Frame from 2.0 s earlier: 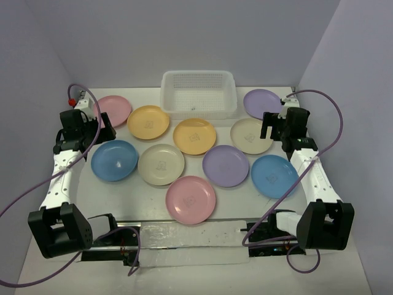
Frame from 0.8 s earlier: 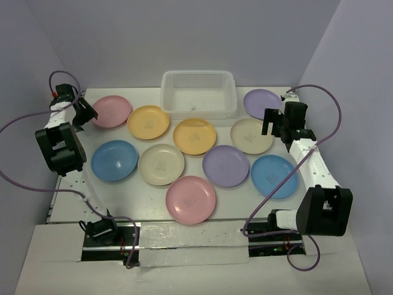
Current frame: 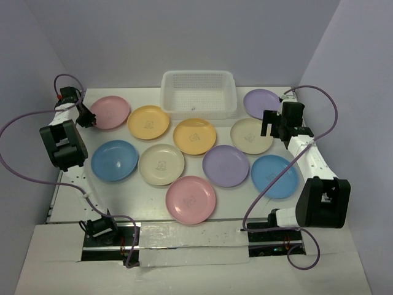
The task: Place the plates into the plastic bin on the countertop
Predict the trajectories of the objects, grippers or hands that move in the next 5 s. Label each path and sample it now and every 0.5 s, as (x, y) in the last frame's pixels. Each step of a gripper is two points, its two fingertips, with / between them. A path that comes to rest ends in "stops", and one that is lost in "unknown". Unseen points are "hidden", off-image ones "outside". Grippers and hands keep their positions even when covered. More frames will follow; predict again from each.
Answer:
pink plate: (110, 112) (107, 109) (122, 59) (181, 73) (194, 86) (194, 97) (193, 100) stops
purple plate: (262, 104) (262, 104) (262, 104) (262, 104) (262, 104) (262, 104) (262, 104) (262, 104) (262, 104) (261, 103) (241, 68)
robot's left gripper: (93, 125)/(95, 124) (90, 119)/(90, 119) (100, 69)/(100, 69) (166, 70)/(166, 70) (174, 86)/(174, 86) (172, 87)/(185, 86) (147, 55)/(169, 52) (107, 81)/(127, 71) (94, 100)/(111, 87) (91, 120)/(105, 105) (87, 132)/(102, 118)
robot's right gripper: (264, 130)/(285, 132) (264, 128)/(285, 130) (269, 126)/(290, 130) (277, 121)/(298, 126) (276, 122)/(297, 126) (276, 119)/(297, 124) (279, 108)/(295, 114) (276, 111)/(287, 117) (273, 116)/(280, 121) (278, 117)/(278, 117) (281, 75)/(281, 75)

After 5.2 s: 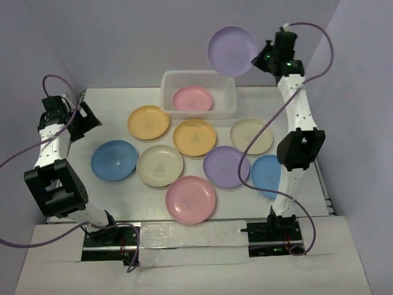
purple plate: (232, 51) (199, 81) (198, 96) (193, 99) (193, 99) (193, 99) (193, 99) (193, 99) hidden hidden hidden
blue plate: (114, 160) (114, 160) (114, 160) (114, 160) (114, 160) (115, 135) (138, 86) (184, 84) (189, 94) (192, 97) (192, 98)
blue plate: (274, 176) (274, 176) (274, 176) (274, 176) (274, 176) (274, 176) (274, 176) (274, 176) (275, 175) (277, 174) (273, 156)
cream plate: (252, 136) (252, 136) (252, 136) (252, 136) (252, 136) (252, 136) (252, 136) (252, 136) (252, 136) (252, 136) (246, 124)
robot's left gripper: (85, 135)/(101, 123) (82, 142)/(100, 133) (78, 149)/(96, 140) (86, 160)/(102, 155) (94, 162)/(96, 162) (83, 133)/(84, 133) (121, 83)/(121, 83) (166, 85)/(166, 85) (162, 90)/(176, 86) (148, 55)/(168, 51) (117, 88)/(135, 84)
robot's right gripper: (252, 62)/(252, 62) (220, 83)/(220, 83) (209, 90)/(219, 92) (206, 82)/(223, 85) (238, 82)/(258, 85) (280, 134)/(300, 141) (284, 158)/(304, 164) (288, 166)/(309, 172) (285, 170)/(302, 175) (286, 169)/(297, 171) (293, 158)/(293, 158)

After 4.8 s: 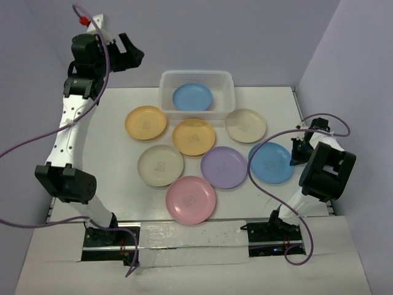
blue plate: (271, 163) (263, 136) (239, 90) (212, 77) (197, 89) (192, 96) stops
yellow plate: (146, 122) (146, 122) (146, 122) (146, 122) (146, 122) (146, 122) (146, 122) (140, 122) (124, 120) (141, 70) (173, 74)
robot's left gripper: (124, 57)/(143, 54) (113, 102)/(131, 98) (104, 119)/(122, 112) (98, 130)/(115, 121) (97, 132)/(113, 122) (104, 131)/(119, 122) (122, 129)/(133, 123) (125, 129)/(127, 128) (107, 127)/(107, 127) (96, 67)/(96, 67) (155, 77)/(155, 77)
robot's right gripper: (292, 164)/(292, 164) (299, 143)/(299, 143) (270, 89)/(270, 89) (234, 79)/(234, 79) (216, 88)/(216, 88) (202, 91)/(216, 93) (212, 72)/(230, 75) (217, 109)/(236, 110) (218, 119)/(236, 120) (221, 120)/(239, 122) (219, 123)/(238, 126)

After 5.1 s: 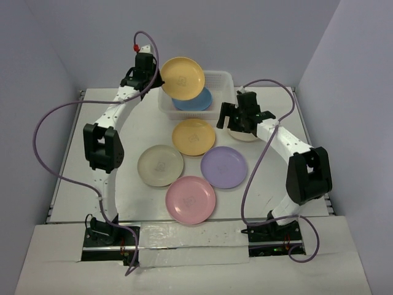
yellow plate: (182, 79) (190, 95) (192, 95) (192, 95) (192, 95) (192, 95) (192, 95) (192, 95) (192, 95) hidden hidden
yellow plate: (193, 136) (193, 136) (193, 136) (193, 136) (193, 136) (192, 137) (190, 137) (186, 125) (188, 82) (190, 89) (192, 94)
robot's left gripper: (161, 80)/(161, 80) (165, 87)/(173, 85) (153, 71)/(171, 66) (126, 56)/(146, 49) (120, 62)/(140, 54) (119, 63)/(138, 54) (117, 65)/(137, 56) (110, 79)/(131, 72) (108, 117)/(128, 113) (112, 133)/(131, 134) (124, 151)/(138, 155)
robot's right gripper: (218, 125)/(236, 128) (212, 130)/(229, 133) (205, 128)/(220, 131) (205, 130)/(218, 132) (206, 133)/(215, 135) (208, 136)/(211, 137) (211, 136)/(211, 136) (205, 116)/(205, 116) (211, 83)/(211, 83) (206, 84)/(214, 85) (205, 85)/(220, 88)

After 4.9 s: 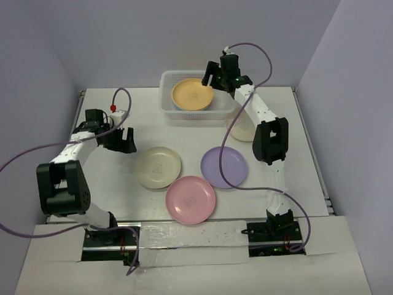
cream plate: (158, 167) (158, 167) (148, 152) (159, 115) (181, 80) (189, 91) stops
cream plate: (246, 124) (246, 124) (246, 124) (246, 124) (246, 124) (246, 124) (246, 124) (245, 124) (243, 110) (238, 71) (204, 84)
robot's left gripper: (122, 147)/(136, 150) (138, 155)/(146, 159) (136, 153)/(136, 153) (126, 104)/(126, 104) (163, 72)/(163, 72) (164, 90)/(172, 88) (151, 75)/(169, 69) (128, 66)/(148, 60) (101, 87)/(121, 79) (97, 111)/(117, 105) (113, 124)/(131, 123)
robot's right gripper: (202, 82)/(217, 86) (221, 79)/(241, 83) (264, 109)/(281, 119) (267, 120)/(282, 130) (262, 125)/(278, 135) (254, 125)/(270, 133) (257, 126)/(270, 132) (260, 131)/(264, 132) (269, 118)/(269, 118) (253, 71)/(253, 71) (214, 86)/(214, 86)

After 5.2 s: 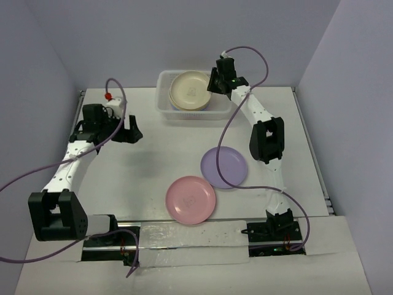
pink plate: (190, 200) (190, 200) (188, 201) (182, 189) (185, 113) (186, 87) (187, 88) (190, 91) stops
purple plate: (224, 167) (224, 167) (224, 167) (224, 167) (224, 167) (224, 167) (224, 167) (225, 167) (223, 158) (210, 122) (200, 81)
robot's left gripper: (126, 132)/(142, 135) (163, 163)/(173, 175) (176, 181)/(179, 186) (172, 180)/(172, 180) (166, 99)/(166, 99) (163, 82)/(163, 82) (163, 84)/(170, 81) (155, 73)/(174, 70) (132, 72)/(156, 75) (116, 98)/(138, 97) (110, 115)/(131, 108)
robot's right gripper: (208, 88)/(214, 89) (206, 88)/(223, 91) (230, 92)/(248, 95) (235, 105)/(253, 109) (237, 128)/(255, 131) (238, 137)/(257, 138) (236, 141)/(255, 141) (233, 149)/(248, 148) (236, 154)/(237, 154) (232, 122)/(232, 122) (220, 72)/(220, 72)

